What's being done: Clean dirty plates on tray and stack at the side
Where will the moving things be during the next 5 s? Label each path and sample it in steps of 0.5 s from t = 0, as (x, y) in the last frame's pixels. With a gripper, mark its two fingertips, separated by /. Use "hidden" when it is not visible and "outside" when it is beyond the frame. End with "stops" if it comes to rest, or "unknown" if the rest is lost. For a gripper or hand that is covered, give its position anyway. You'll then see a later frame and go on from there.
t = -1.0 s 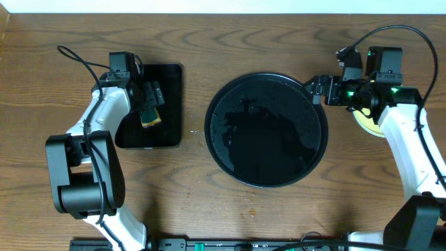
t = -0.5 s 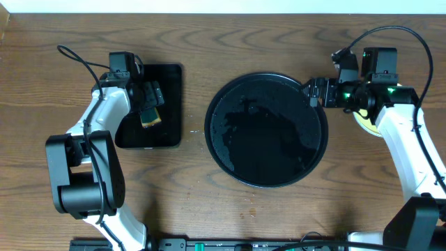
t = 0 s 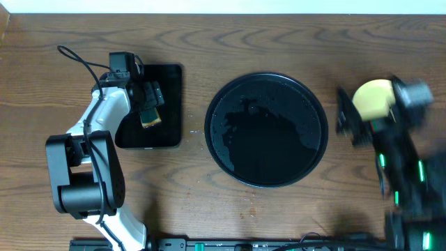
robot's left gripper: (130, 106)/(156, 97) (130, 106)/(156, 97) (130, 106)/(156, 97) (130, 106)/(156, 97) (130, 106)/(156, 97) (130, 106)/(156, 97) (130, 106)/(156, 97) (99, 73)/(132, 61) (70, 118)/(112, 104) (76, 153)/(115, 141) (73, 131)/(108, 127)
robot's right gripper: (343, 93)/(392, 84) (340, 133)/(385, 130) (324, 143)/(361, 142) stops

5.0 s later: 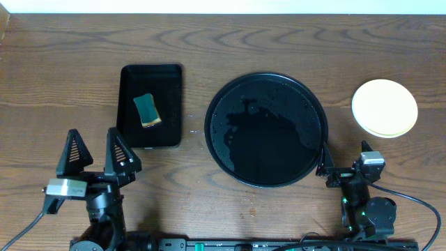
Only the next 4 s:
robot's left gripper: (73, 131)/(108, 127) (78, 138)/(110, 134) (108, 148)/(135, 136) stops

